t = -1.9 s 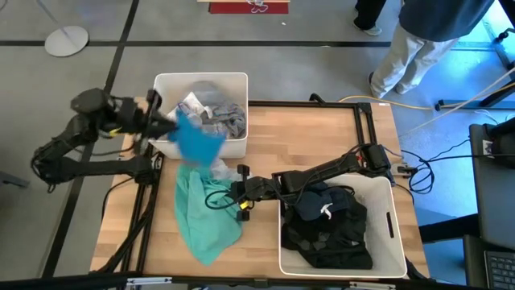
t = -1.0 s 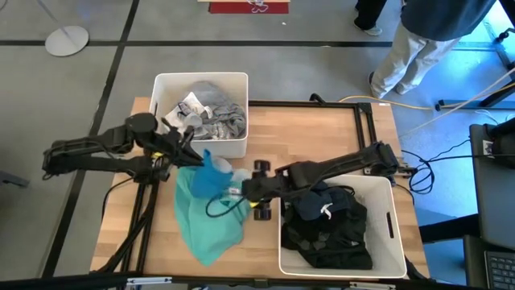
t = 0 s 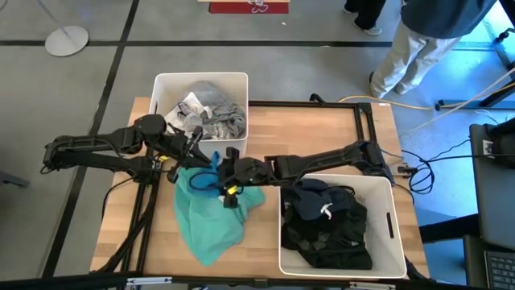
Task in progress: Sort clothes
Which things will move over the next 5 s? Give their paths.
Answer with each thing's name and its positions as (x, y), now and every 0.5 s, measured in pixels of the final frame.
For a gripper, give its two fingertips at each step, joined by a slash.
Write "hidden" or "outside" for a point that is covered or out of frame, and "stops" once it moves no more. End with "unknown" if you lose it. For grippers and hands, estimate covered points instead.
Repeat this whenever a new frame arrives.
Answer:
blue garment: (209, 177) (244, 186) (278, 194) (309, 205) (323, 222) (327, 224) (332, 224) stops
robot's left gripper: (213, 166)/(213, 166) (213, 162)/(211, 166) (215, 162)/(209, 173) (215, 163)/(210, 173) (215, 163)/(210, 173) (214, 164)/(209, 174) (214, 165)/(209, 174) (203, 169)/(201, 177) (194, 176)/(192, 184) (189, 188)/(187, 196) (197, 196)/(196, 204)
robot's right gripper: (208, 186)/(209, 173) (225, 175)/(225, 174) (276, 185)/(277, 183) (325, 202)/(325, 201) (341, 215)/(343, 214) (358, 231)/(367, 225) (312, 190)/(318, 180) (294, 161)/(302, 151) (248, 168)/(254, 154) (224, 196)/(227, 177) (225, 203)/(228, 187)

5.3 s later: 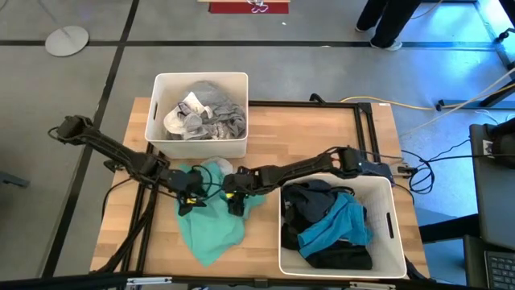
mint green garment: (213, 210) (212, 210) (217, 205) (222, 200) (237, 176) (270, 154) (312, 173) (330, 205) (318, 219) (313, 224) (316, 225)
pale grey cloth: (229, 174) (228, 174) (233, 169) (238, 163) (259, 137) (300, 111) (331, 122) (341, 155) (338, 180) (335, 190) (333, 193)
robot's left gripper: (206, 197)/(205, 206) (213, 195)/(212, 204) (205, 193)/(203, 202) (206, 175)/(205, 184) (209, 173)/(208, 182) stops
robot's right gripper: (227, 202)/(231, 187) (228, 202)/(231, 192) (229, 196)/(229, 194) (222, 183)/(222, 182) (244, 148)/(244, 147) (291, 122)/(292, 120) (354, 132)/(354, 129) (357, 174)/(358, 172) (330, 193)/(331, 192) (319, 201)/(321, 199) (319, 205)/(326, 197)

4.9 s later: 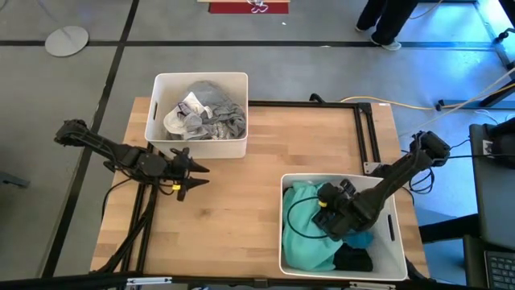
robot's left gripper: (209, 172)/(209, 181) (209, 173)/(209, 182) (210, 172)/(209, 182) (210, 172)/(209, 182) (210, 170)/(210, 180) (210, 169)/(210, 178) (210, 166)/(211, 176) (204, 167)/(203, 177) (198, 185)/(196, 191) (200, 178)/(200, 179) (201, 173)/(201, 174)
robot's right gripper: (318, 205)/(324, 198) (324, 207)/(332, 196) (302, 168)/(308, 154) (275, 151)/(276, 142) (290, 147)/(290, 144) (305, 145)/(306, 142) (315, 142)/(316, 140) (323, 148)/(323, 146) stops

